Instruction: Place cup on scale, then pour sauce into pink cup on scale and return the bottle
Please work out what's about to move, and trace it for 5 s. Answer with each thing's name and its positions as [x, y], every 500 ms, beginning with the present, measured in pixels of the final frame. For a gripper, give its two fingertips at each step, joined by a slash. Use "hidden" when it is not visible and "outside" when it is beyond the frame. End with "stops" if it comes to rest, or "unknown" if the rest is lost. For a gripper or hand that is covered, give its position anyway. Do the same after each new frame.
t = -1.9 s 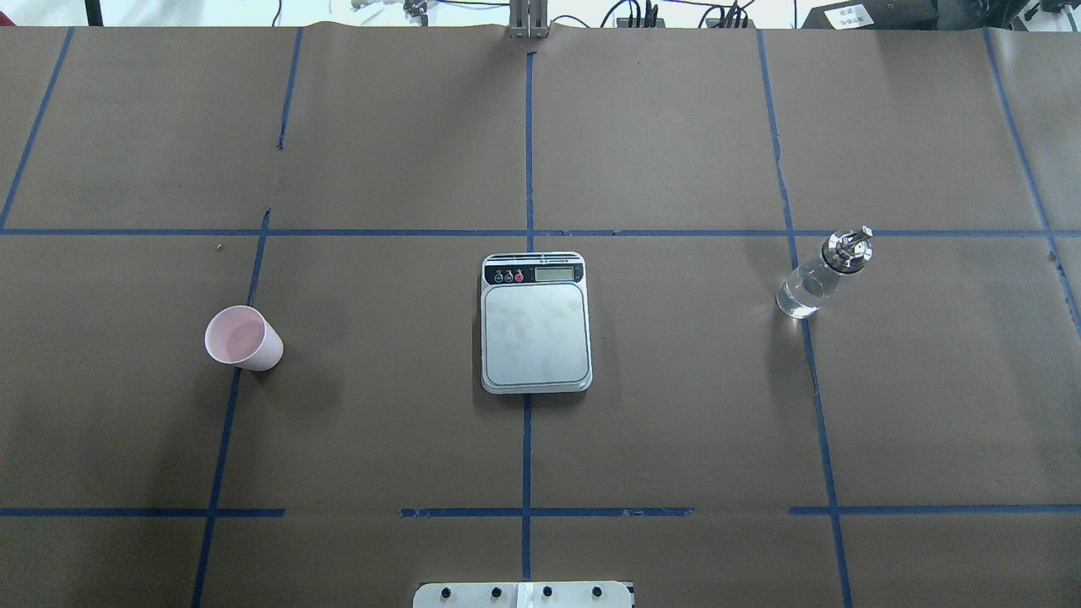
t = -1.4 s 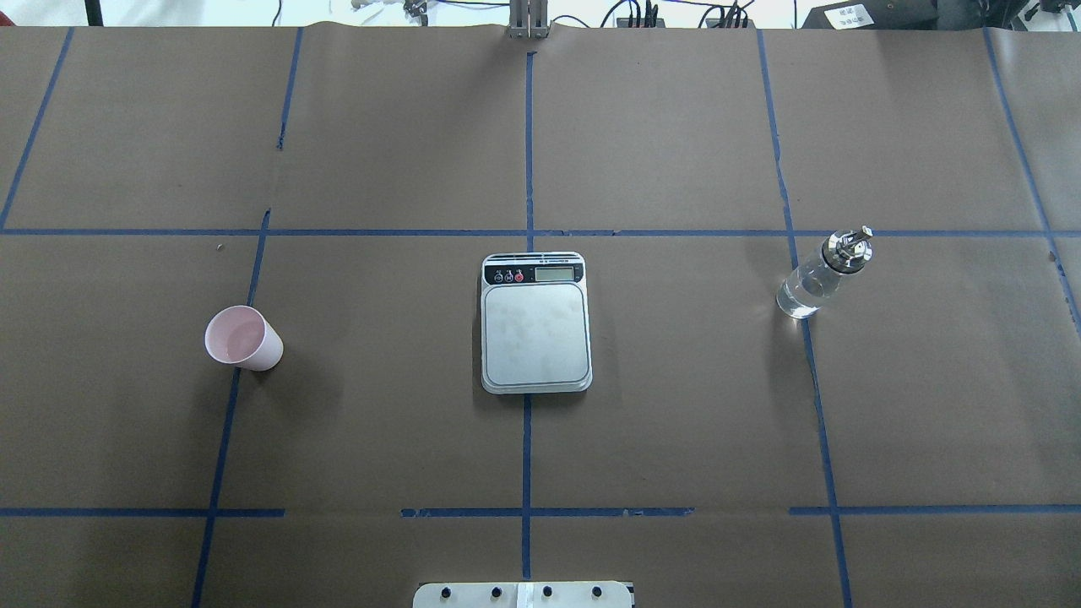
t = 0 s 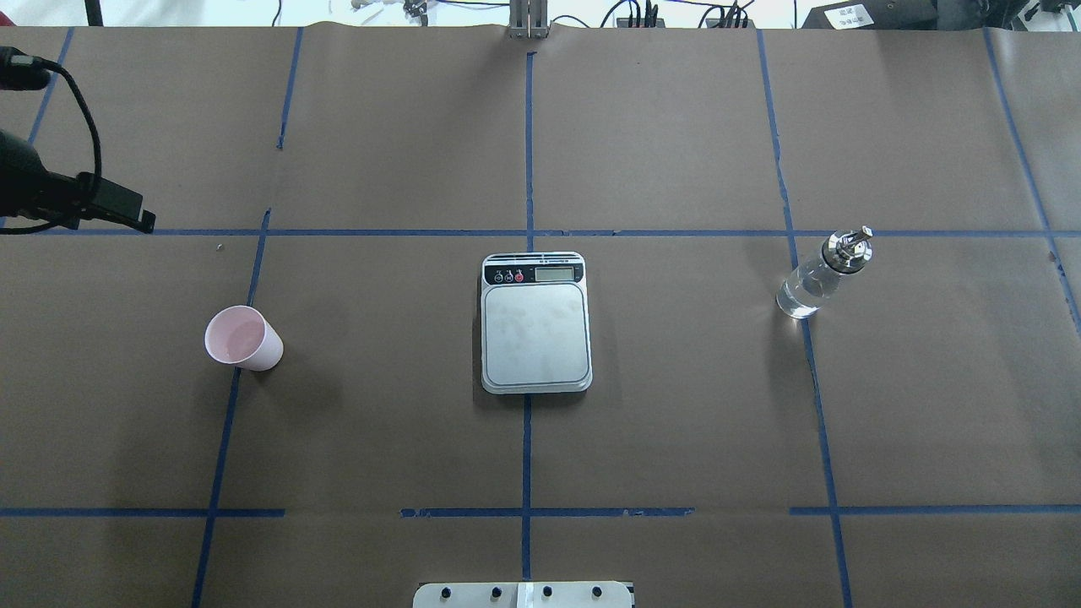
pink cup: [243, 339] [243, 339] [243, 339] [243, 339] [243, 339] [243, 339] [250, 335] [336, 291] [446, 269] [520, 276] [538, 286]
robot's left gripper: [80, 221]/[150, 225] [131, 269]/[203, 263] [146, 315]/[213, 303] [168, 338]/[234, 324] [184, 343]/[247, 331] [207, 343]/[239, 337] [223, 340]/[225, 340] [300, 302]/[302, 301] [427, 268]/[430, 266] [501, 290]/[503, 289] [513, 301]/[515, 300]

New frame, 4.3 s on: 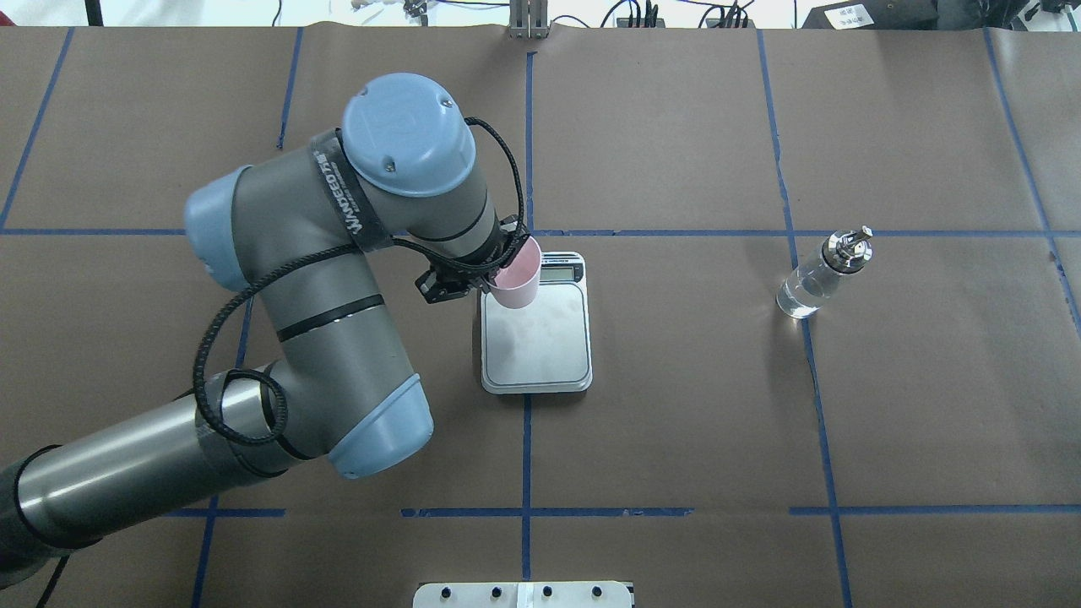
pink cup: [512, 272] [535, 284] [536, 289] [533, 298] [531, 307] [529, 316] stops
robot's left gripper: [484, 284]/[486, 283] [514, 299]/[516, 297] [510, 303]/[512, 302] [497, 309]/[499, 308] [501, 317]/[503, 316] [497, 331]/[511, 322] [472, 339]/[529, 307] [404, 310]/[481, 276] [260, 244]/[349, 219] [96, 198]/[193, 193] outside/[9, 180]
robot's right gripper: outside outside outside outside outside outside outside outside outside [956, 235]/[1033, 250] [855, 304]/[928, 316]

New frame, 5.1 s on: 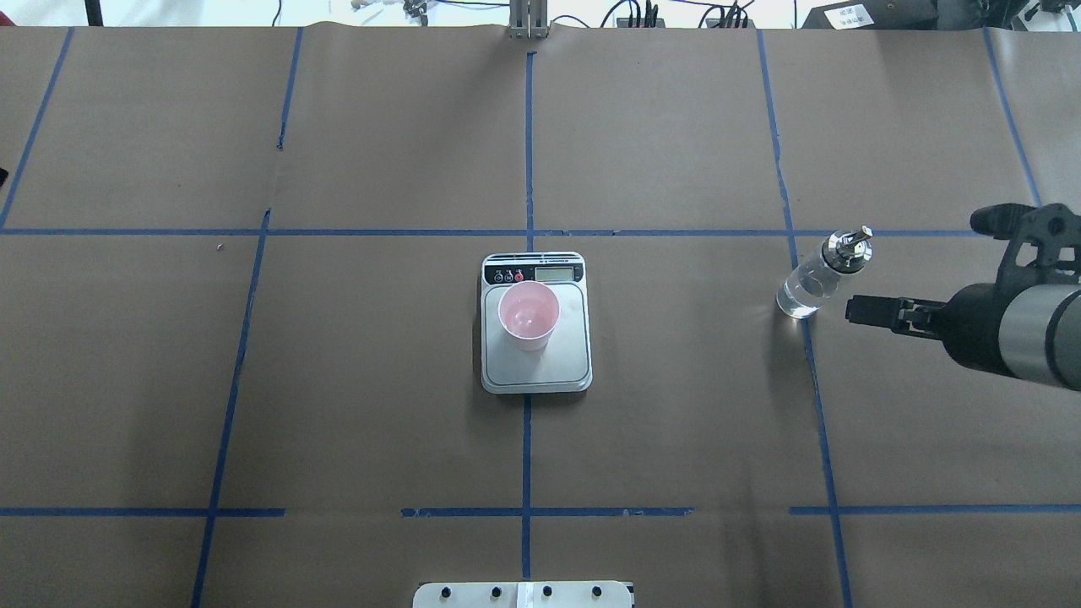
clear glass bottle with metal spout: [821, 277] [821, 277] [821, 277] [821, 277] [821, 277] [821, 277] [821, 277] [821, 277] [821, 276] [819, 273] [819, 252]
robot's right gripper: [851, 309]/[924, 320] [821, 332]/[892, 333] [813, 334]/[879, 325] [813, 322]/[878, 311] [808, 319]/[872, 308] [784, 302]/[847, 292] [790, 284]/[854, 275] [793, 273]/[857, 265] [782, 269]/[846, 262] [784, 265]/[845, 258] [786, 243]/[831, 237]

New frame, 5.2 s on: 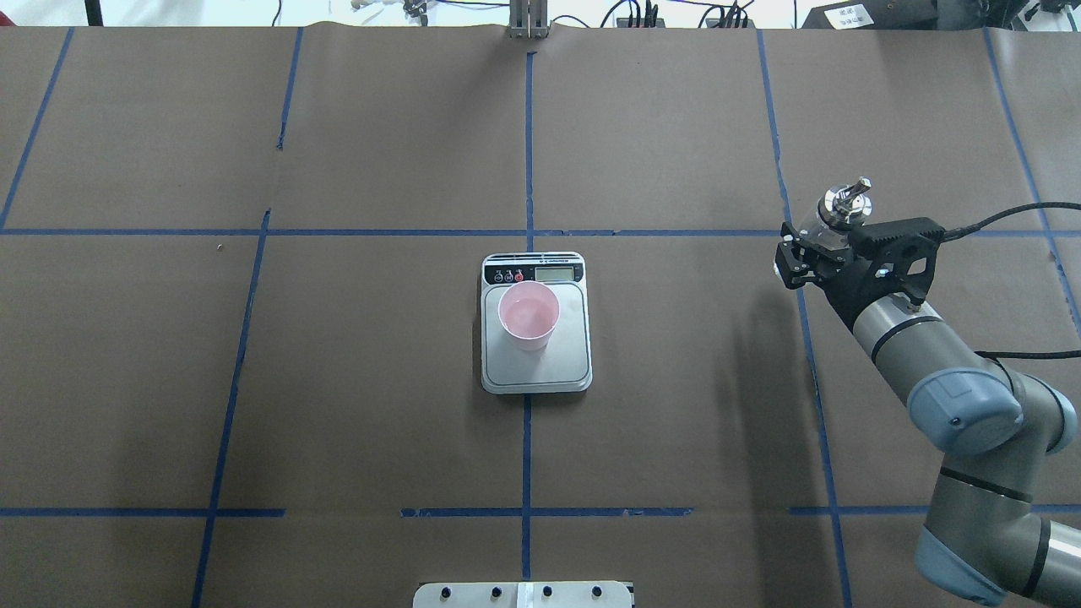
clear glass bottle with metal spout: [821, 235] [825, 197] [796, 184] [744, 187] [724, 195] [692, 212] [662, 233] stops
robot's right gripper: [786, 225]/[832, 218] [787, 191]/[838, 181] [767, 178]/[821, 158] [708, 191]/[759, 164] [706, 196]/[749, 164] [676, 209]/[709, 177] [650, 228]/[674, 200] [650, 225]/[666, 198] [653, 227]/[661, 202] [655, 224]/[656, 202] [655, 225]/[650, 206]

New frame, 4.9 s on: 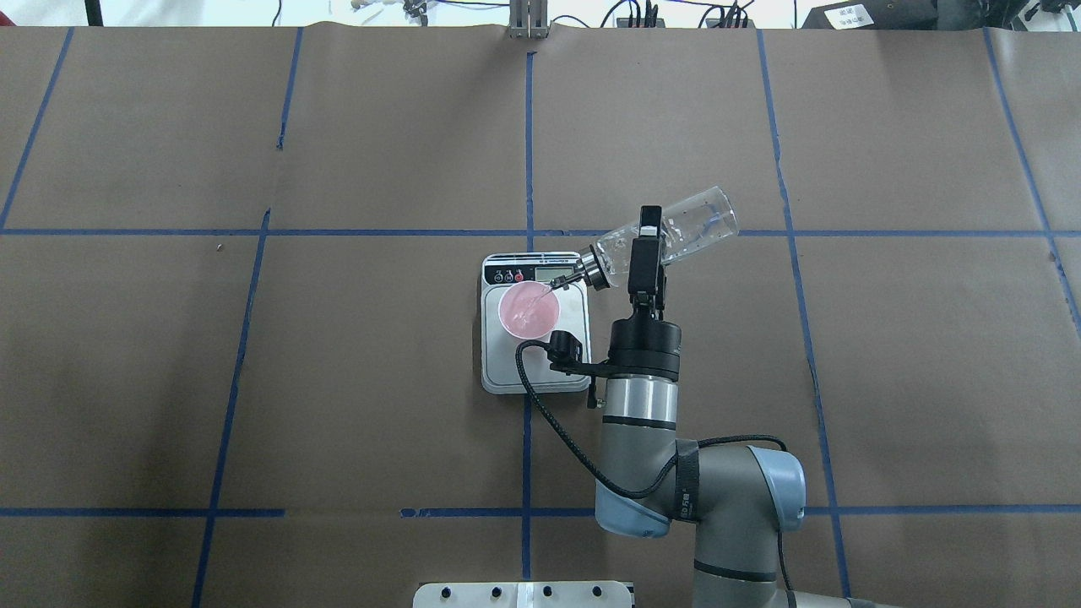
clear glass bottle with metal spout: [659, 235] [655, 232] [655, 228] [659, 231] [660, 238] [662, 245] [662, 250] [677, 259] [724, 256] [772, 237] [809, 242]
robot's right gripper: [655, 225]/[651, 206] [656, 221]/[644, 203] [658, 215]/[641, 198] [659, 218]/[652, 199] [655, 227]/[659, 205] [648, 234]/[667, 211] [645, 238]/[674, 216] [654, 243]/[695, 223] [689, 246]/[738, 229] [735, 223]/[783, 213] [781, 224]/[828, 220]

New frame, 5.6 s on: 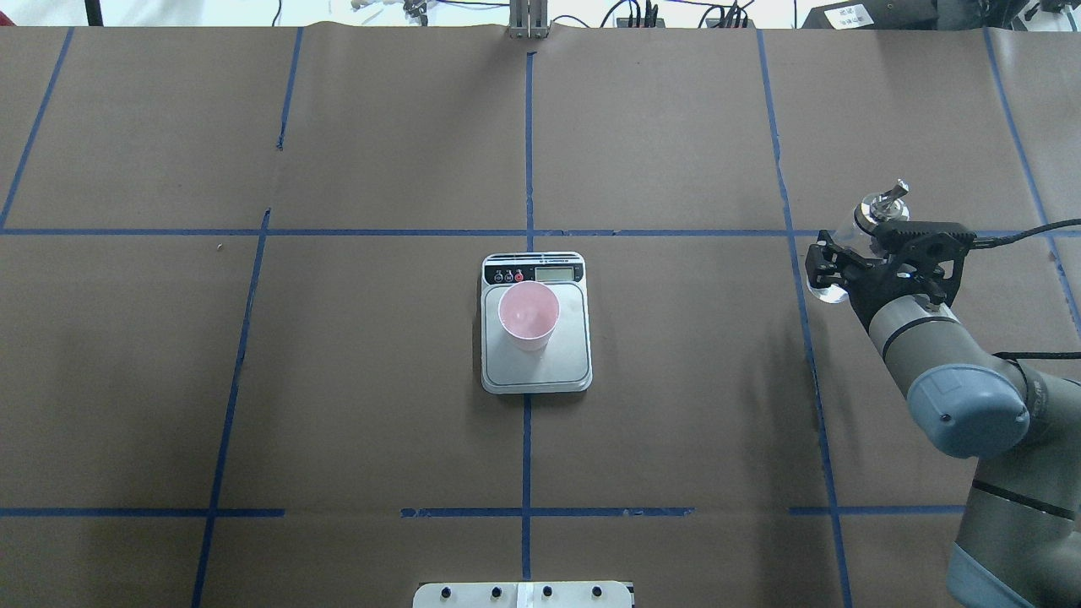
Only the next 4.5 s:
clear glass bottle with metal spout: [856, 248] [849, 264] [828, 285] [826, 290] [825, 291] [823, 292] [823, 294] [824, 297] [824, 303] [824, 307]
robot's right gripper: [823, 234]/[871, 235] [819, 251]/[866, 254] [799, 269]/[846, 270] [797, 273]/[843, 274] [797, 274]/[843, 275] [793, 277]/[839, 278] [796, 278]/[842, 278] [792, 280]/[851, 280] [783, 287]/[848, 287] [781, 312]/[846, 312]

